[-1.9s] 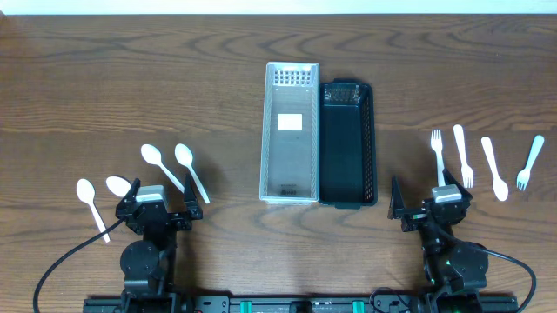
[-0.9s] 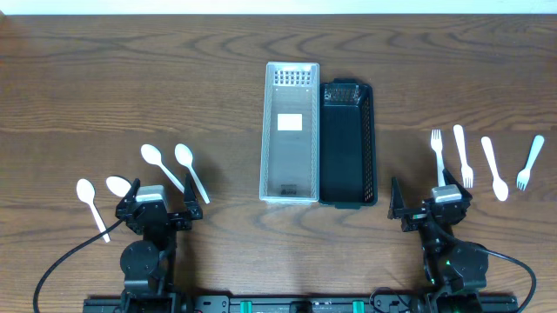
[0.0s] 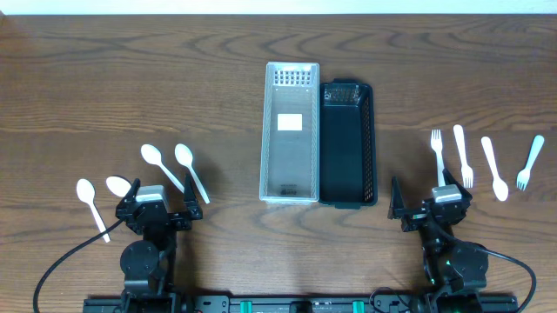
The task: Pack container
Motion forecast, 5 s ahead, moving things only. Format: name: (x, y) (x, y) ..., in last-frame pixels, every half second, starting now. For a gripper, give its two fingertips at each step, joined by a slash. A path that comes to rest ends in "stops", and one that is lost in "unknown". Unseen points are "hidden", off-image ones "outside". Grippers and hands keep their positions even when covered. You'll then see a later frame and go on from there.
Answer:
white plastic fork: (440, 162) (440, 162) (440, 162) (440, 162) (440, 162) (440, 162) (440, 162) (440, 162) (440, 161) (420, 122) (353, 113)
robot's left gripper: (139, 181)/(186, 176) (139, 181)/(186, 176) (143, 189)/(187, 181) (126, 176)/(175, 163) (139, 179)/(185, 167) stops
robot's right gripper: (394, 177)/(441, 171) (394, 177)/(440, 171) (401, 178)/(446, 179) (430, 141)/(481, 147) (434, 133)/(480, 138) (421, 152)/(461, 156) (417, 157)/(455, 161) (430, 161)/(445, 162) (436, 161)/(437, 161) (414, 113)/(416, 113) (348, 114)/(349, 114)

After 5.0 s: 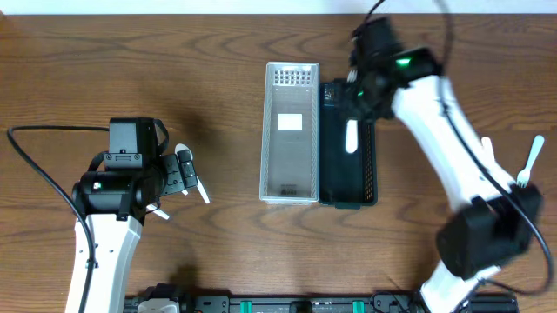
white plastic fork: (353, 113) (341, 142) (339, 145) stops
white plastic fork: hidden (463, 156) hidden (463, 156) (463, 156) (463, 156) (463, 156) (462, 156) (458, 156) (453, 154) (433, 106)
robot's right gripper: (348, 114)/(349, 114) (333, 138)/(348, 137) (372, 85)/(401, 87) (465, 120)/(506, 131) (439, 160)/(477, 167) (447, 161)/(485, 169) (443, 168)/(479, 176) (445, 171)/(472, 177) (448, 171)/(460, 174) (446, 170)/(454, 172) (430, 126)/(438, 127)

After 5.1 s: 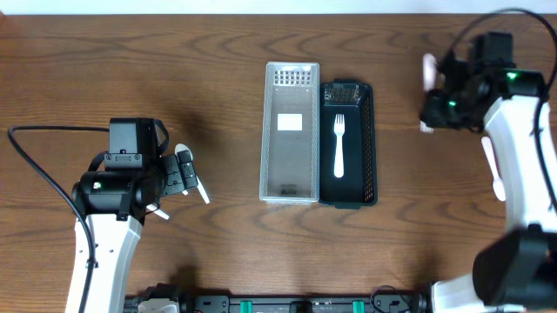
white plastic fork: (428, 94) (353, 115) (358, 135) (359, 140) stops
white plastic spoon: (495, 170) (495, 170) (495, 170) hidden (495, 170) (495, 170) (495, 170) (495, 170) (495, 170) (487, 168) (482, 165)
robot's right gripper: (417, 113)/(425, 114) (347, 137)/(355, 138) (331, 152)/(360, 152) (384, 80)/(426, 84) (501, 121)/(550, 138) (484, 165)/(528, 181) (482, 178)/(523, 193) (474, 181)/(512, 196) (476, 182)/(510, 195) (471, 178)/(492, 186) (465, 177)/(483, 183)

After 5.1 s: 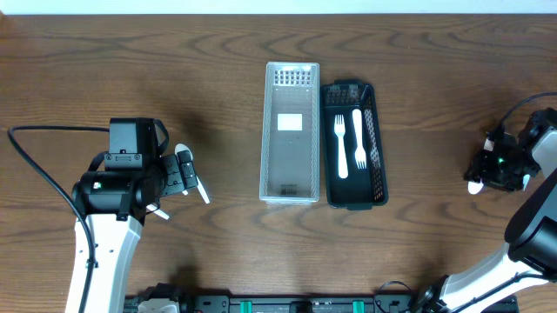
white plastic spoon: (481, 165) (485, 168) (484, 150) (484, 118) (388, 94) (355, 139) (352, 151) stops
robot's right gripper: (466, 178)/(483, 183) (474, 184)/(487, 189) (475, 185)/(487, 189) (471, 134)/(484, 138) (374, 120)/(387, 119) (347, 159)/(358, 158) (337, 136)/(369, 133) (398, 120)/(426, 123) (393, 171)/(413, 174) (379, 171)/(401, 174) (391, 162)/(423, 167)

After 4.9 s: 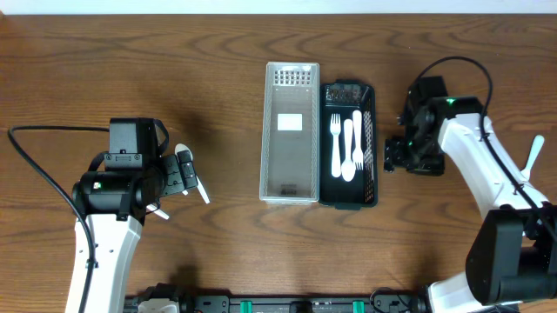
pale blue plastic fork: (530, 163) (530, 163) (530, 163) (530, 163) (530, 163) (530, 163) (529, 162) (526, 162) (462, 122) (377, 105) (344, 139)
robot's right gripper: (386, 167)/(416, 171) (482, 108)/(523, 134) (532, 146)/outside (512, 157)/(546, 184) (509, 158)/(542, 179) (516, 161)/(535, 173) (522, 163)/(531, 168) (523, 165)/(525, 167) (479, 101)/(482, 101) (364, 113)/(366, 113) (339, 142)/(351, 142)

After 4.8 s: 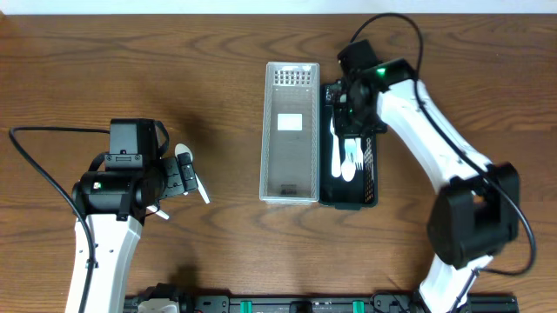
pale blue plastic fork: (349, 131) (338, 151) stops
white plastic spoon: (191, 171) (191, 171) (191, 171) (191, 171) (191, 171) (191, 171) (192, 172) (212, 165) (258, 148) (287, 148) (288, 163)
robot's left gripper: (139, 183)/(185, 171) (139, 183)/(185, 171) (143, 178)/(187, 162) (165, 166)/(203, 150) (174, 174)/(210, 161) (176, 178)/(208, 166) (189, 175)/(196, 172) (192, 173)/(193, 173) (235, 128)/(236, 128) (294, 146)/(295, 146) (261, 135)/(293, 142)
robot's right gripper: (346, 135)/(349, 135) (336, 144)/(355, 143) (413, 67)/(450, 69) (445, 96)/(479, 104) (438, 107)/(470, 115) stops

